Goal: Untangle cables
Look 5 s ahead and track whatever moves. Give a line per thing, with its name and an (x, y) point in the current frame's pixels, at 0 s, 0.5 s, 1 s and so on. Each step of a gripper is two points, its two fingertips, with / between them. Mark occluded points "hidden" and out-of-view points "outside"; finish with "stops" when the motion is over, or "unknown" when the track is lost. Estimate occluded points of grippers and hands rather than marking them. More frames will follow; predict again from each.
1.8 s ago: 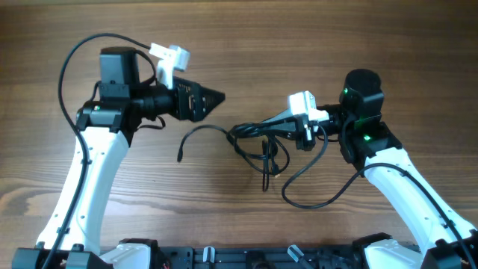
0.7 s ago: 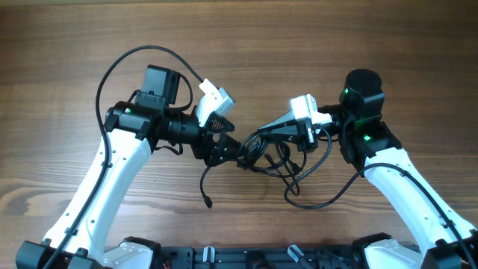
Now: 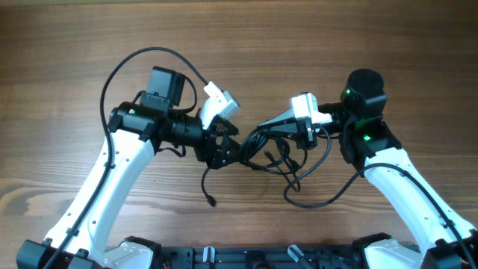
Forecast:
tangled black cables: (264, 155) (263, 150) (254, 141) (235, 125) (217, 113) (208, 104) (212, 97) (230, 92) (248, 92) (259, 96) (258, 96)
robot's left gripper: (238, 132)/(249, 155) (246, 143)/(246, 143) (242, 133)/(242, 133) (213, 117)/(213, 117) (186, 108)/(186, 108) (174, 104)/(174, 104) (197, 90)/(197, 90) (219, 85)/(219, 85) (235, 89)/(235, 89) (244, 86)/(244, 86) (244, 85)/(244, 86)
robot's right gripper: (259, 130)/(259, 129) (259, 130)/(259, 129) (259, 129)/(259, 128) (258, 125)/(258, 124) (258, 126)/(258, 125) (258, 139)/(259, 111) (257, 137)/(262, 104) (256, 129)/(269, 101) (255, 126)/(268, 101) (255, 124)/(267, 102) (258, 118)/(265, 107)

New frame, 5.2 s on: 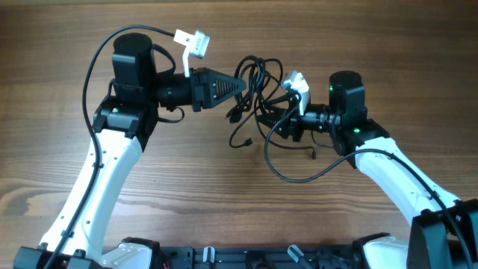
tangled black cables: (258, 96) (258, 96) (257, 96) (257, 96) (252, 97) (245, 99) (243, 103) (241, 109) stops
robot's left gripper: (244, 85)/(244, 85) (244, 84)/(244, 84) (244, 84)/(244, 84) (243, 82)/(244, 82) (235, 87)/(235, 87) (221, 94)/(221, 94) (213, 100)/(213, 100) (204, 111)/(205, 111) (205, 106)/(205, 106) stops
robot's right gripper: (259, 118)/(265, 106) (260, 115)/(265, 107) (260, 115)/(262, 111) (260, 112)/(260, 112) (255, 106)/(255, 106) (253, 106)/(253, 105) (263, 91)/(263, 91) (287, 78)/(288, 78) (261, 124)/(272, 106) (239, 144)/(248, 118) (252, 126)/(252, 126)

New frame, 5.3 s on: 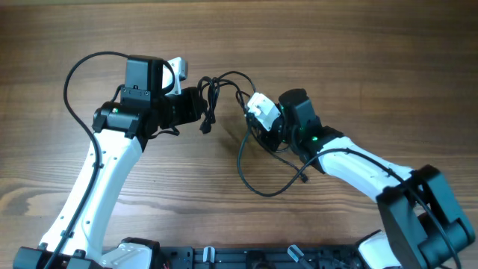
tangled black cables: (238, 110) (238, 108) (239, 107) (235, 98) (224, 81) (218, 82) (222, 95) (236, 104) (240, 107) (246, 109) (250, 110)
robot's left gripper: (205, 104)/(205, 104) (205, 104)/(205, 104) (205, 105)/(205, 105) (206, 89)/(206, 89) (194, 48)/(194, 48) (171, 45)/(171, 45) (187, 75)/(187, 75) (216, 94)/(216, 94) (220, 96)/(220, 96) (232, 102)/(232, 102) (230, 99)/(231, 100)
robot's right gripper: (252, 121)/(252, 120) (256, 98)/(257, 97) (287, 101)/(287, 101) (275, 132)/(275, 131) (282, 141)/(282, 141) (287, 133)/(320, 115) (246, 109)/(276, 96) (234, 102)/(259, 83) (237, 92)/(253, 86) (238, 93)/(245, 90) (242, 92)/(242, 92)

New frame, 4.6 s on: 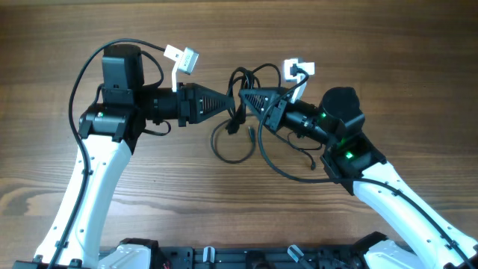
tangled black cables: (248, 110) (250, 110) (252, 110) (254, 110) (255, 116) (256, 120) (254, 122) (253, 122) (253, 122) (249, 123) (245, 124)
robot's left gripper: (232, 102)/(232, 102) (225, 98)/(232, 101) (223, 104)/(239, 108) (230, 106)/(247, 115) (228, 103)/(240, 108) (220, 99)/(234, 103) (214, 97)/(228, 100) (207, 94)/(223, 98) (207, 96)/(222, 99) (201, 94)/(216, 97) (196, 90)/(212, 92)
robot's right gripper: (241, 93)/(244, 91) (242, 92)/(242, 92) (245, 90)/(246, 90) (249, 87)/(249, 87) (250, 90)/(250, 90) (251, 92)/(251, 92) (249, 94)/(249, 94) (248, 96)/(248, 96) (247, 95)/(247, 95) (245, 96)/(245, 96) (243, 98)/(243, 98)

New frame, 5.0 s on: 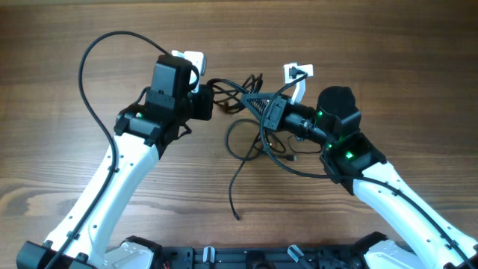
tangled black cables: (245, 124) (240, 124) (232, 124) (227, 122) (221, 124) (220, 122) (219, 120) (216, 114) (213, 114) (211, 114) (208, 113)
robot's left gripper: (196, 90)/(212, 92) (195, 89)/(204, 90) (196, 86)/(196, 86) (194, 80)/(194, 80) (179, 75)/(180, 75) (177, 75)/(177, 75) (181, 76)/(181, 76) (184, 76)/(184, 76) (164, 86)/(168, 85) (151, 112)/(183, 99) (134, 115)/(168, 95)
robot's right gripper: (243, 98)/(243, 98) (240, 100)/(241, 100) (240, 103)/(240, 103) (241, 108)/(241, 108) (239, 122)/(239, 122) (257, 123)/(257, 123) (272, 112)/(272, 112) (267, 115)/(295, 115) (262, 114)/(293, 114) (258, 114)/(288, 113) (236, 122)/(260, 105)

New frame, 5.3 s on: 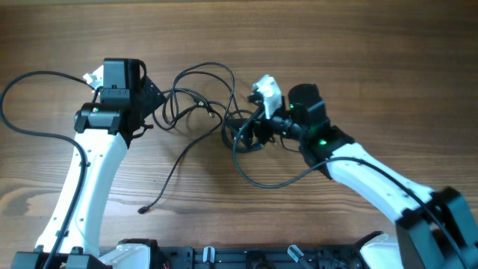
tangled black cables: (206, 113) (206, 113) (206, 113) (206, 113) (207, 114) (211, 113) (216, 111) (222, 109) (231, 106) (238, 104) (240, 103)
robot's left gripper: (118, 117)/(149, 92) (115, 114)/(151, 96) (143, 109)/(179, 101) (161, 111)/(197, 113) (164, 111)/(200, 114) (164, 111)/(200, 114) (171, 89)/(205, 98) (179, 73)/(211, 89) (193, 74)/(219, 94) (205, 78)/(225, 99) (210, 81)/(226, 100)
robot's right gripper: (225, 123)/(246, 99) (208, 130)/(225, 105) (210, 127)/(222, 107) (208, 127)/(215, 115) (209, 127)/(210, 127) (210, 120)/(210, 120) (221, 105)/(221, 104) (232, 100)/(232, 100) (253, 92)/(253, 92) (267, 82)/(267, 82) (281, 65)/(281, 65)

